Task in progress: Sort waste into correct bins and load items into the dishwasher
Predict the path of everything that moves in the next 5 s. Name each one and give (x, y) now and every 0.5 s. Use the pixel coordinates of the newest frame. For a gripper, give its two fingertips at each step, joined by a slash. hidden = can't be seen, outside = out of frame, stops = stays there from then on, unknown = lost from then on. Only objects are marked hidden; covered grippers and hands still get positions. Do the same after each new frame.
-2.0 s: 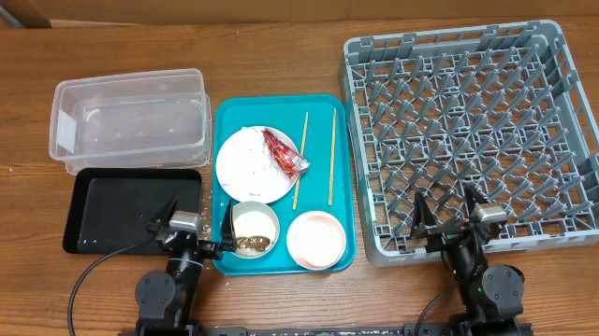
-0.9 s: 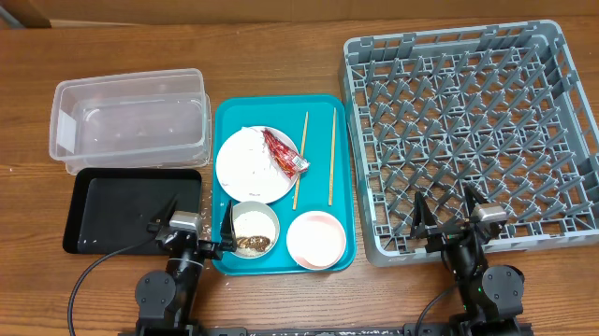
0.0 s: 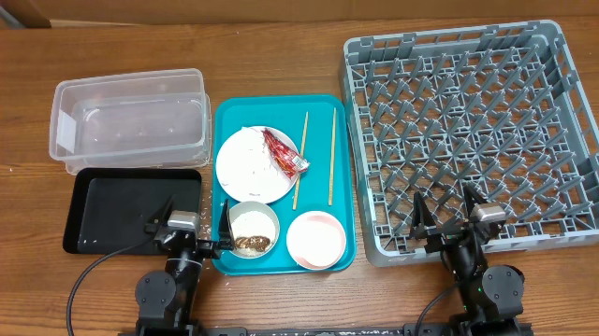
white cup: (316, 238) (316, 238) (316, 238) (316, 238) (316, 238) (319, 241) (315, 221) (295, 161) (302, 167) (305, 165) (333, 175)
robot's left gripper: (175, 195)/(226, 201) (198, 187)/(245, 206) (192, 186)/(242, 210) (223, 168)/(264, 180) (257, 226)/(293, 228) (292, 232)/(315, 237) (302, 223)/(302, 223) (280, 161)/(280, 161) (295, 170)/(295, 170) (297, 164)/(297, 164) (296, 166)/(299, 159)
robot's right gripper: (418, 193)/(466, 186) (394, 212)/(435, 188) (411, 191)/(459, 168) (397, 170)/(441, 152) (387, 165)/(428, 156) (378, 164)/(416, 160) (377, 165)/(414, 161) (330, 176)/(355, 154) (307, 170)/(318, 150) (308, 182)/(317, 161) (312, 182)/(320, 164)

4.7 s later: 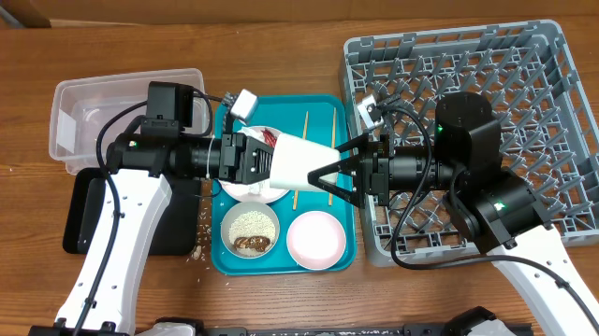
white cup: (303, 163) (353, 183) (403, 202) (424, 210) stops
grey bowl: (250, 229) (250, 229) (250, 229) (250, 229) (250, 229) (250, 229) (250, 229) (247, 219) (228, 203) (197, 188) (185, 184)
white plate: (257, 165) (257, 165) (257, 165) (257, 165) (257, 165) (257, 165) (257, 165) (260, 153) (261, 144) stops
red wrapper: (285, 154) (285, 154) (285, 154) (285, 154) (285, 154) (285, 154) (285, 154) (285, 144) (284, 138) stops
crumpled white napkin: (249, 161) (249, 161) (249, 161) (249, 161) (249, 161) (249, 161) (249, 161) (252, 150) (254, 143) stops
brown food piece: (252, 244) (252, 244) (252, 244) (252, 244) (252, 244) (252, 244) (252, 244) (246, 231) (223, 214) (186, 204) (169, 213)
white rice: (252, 230) (252, 230) (252, 230) (252, 230) (252, 230) (252, 230) (252, 230) (247, 221) (225, 208) (189, 200) (177, 205)
robot's left gripper: (297, 163)/(297, 163) (286, 166)/(298, 157) (267, 171)/(291, 159) (261, 180)/(288, 166) (267, 184)/(297, 175) (270, 209)/(307, 212) (268, 217)/(290, 216) (278, 222)/(278, 222) (238, 190)/(238, 190) (202, 172)/(201, 171) (167, 172)/(167, 172)
robot's right gripper: (309, 180)/(317, 162) (352, 173)/(371, 162) (419, 205)/(452, 210) (410, 208)/(453, 214) (421, 186)/(453, 193) (395, 158)/(433, 163) (387, 160)/(424, 163) stops

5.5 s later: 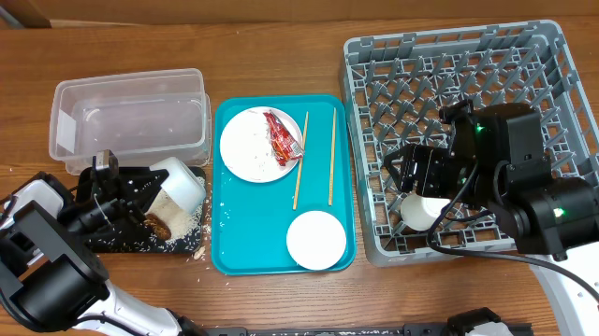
grey bowl: (179, 186) (193, 199) (202, 213) hidden (250, 224) stops
crumpled white napkin: (254, 143) (254, 143) (254, 143) (254, 143) hidden hidden hidden hidden (166, 140) stops
robot's left gripper: (167, 172)/(167, 172) (192, 188)/(192, 188) (246, 219)/(247, 219) (267, 227)/(268, 227) (258, 195)/(295, 192) (236, 151)/(272, 144) (257, 167)/(257, 167) (199, 101)/(199, 101) (193, 115)/(217, 105) (276, 140)/(301, 139) (283, 152)/(283, 152)

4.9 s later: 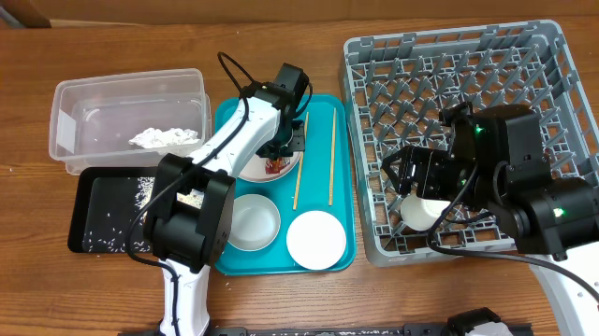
red wrapper: (277, 147) (207, 133) (149, 125) hidden hidden (149, 126) stops
robot's left gripper: (285, 153)/(285, 153) (202, 100)/(202, 100) (156, 120)/(185, 107) (173, 138)/(210, 128) (204, 163)/(231, 160) (230, 196)/(293, 210) (215, 116)/(280, 132) (134, 176)/(199, 180) (153, 196)/(210, 200) (177, 203)/(226, 207) (176, 203)/(225, 206)

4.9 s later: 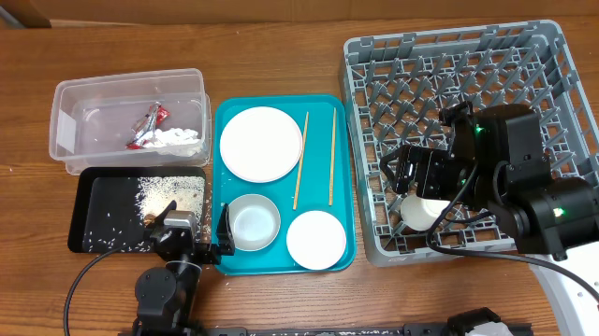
grey bowl: (251, 222) (251, 222) (251, 222) (251, 222) (252, 213) (330, 132) (473, 87) (486, 98) (470, 100) (465, 96) (470, 103)
robot's right gripper: (383, 164)/(429, 168) (369, 158)/(411, 162) (281, 205)/(306, 201) (265, 214)/(288, 211) (278, 216)/(278, 216) (381, 112)/(382, 112) (497, 103)/(497, 103) (503, 116)/(503, 116) (487, 118)/(487, 118) (482, 106)/(483, 106) (488, 116)/(488, 116)

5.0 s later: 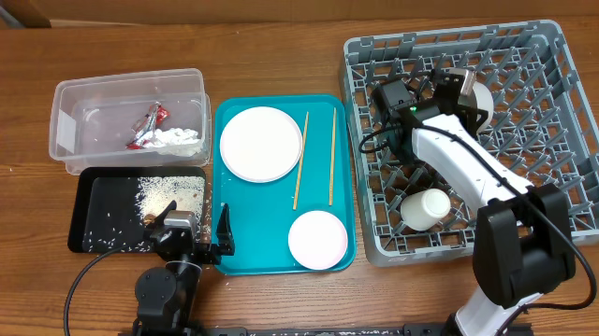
grey bowl: (470, 103) (456, 108) (432, 130) (427, 136) stops
shallow pink bowl: (318, 240) (318, 240) (318, 240) (316, 236) (312, 227) (334, 207) (398, 172) (462, 138) (494, 118) (502, 110) (492, 117)
robot's right gripper: (488, 116)/(488, 116) (470, 123)/(472, 123) (418, 130)/(446, 128) (319, 196)/(344, 186) (331, 217)/(334, 215) (345, 165)/(345, 165) (513, 93)/(513, 93) (523, 125)/(523, 125) (508, 125)/(508, 125) (515, 116)/(516, 116) (507, 124)/(507, 124)

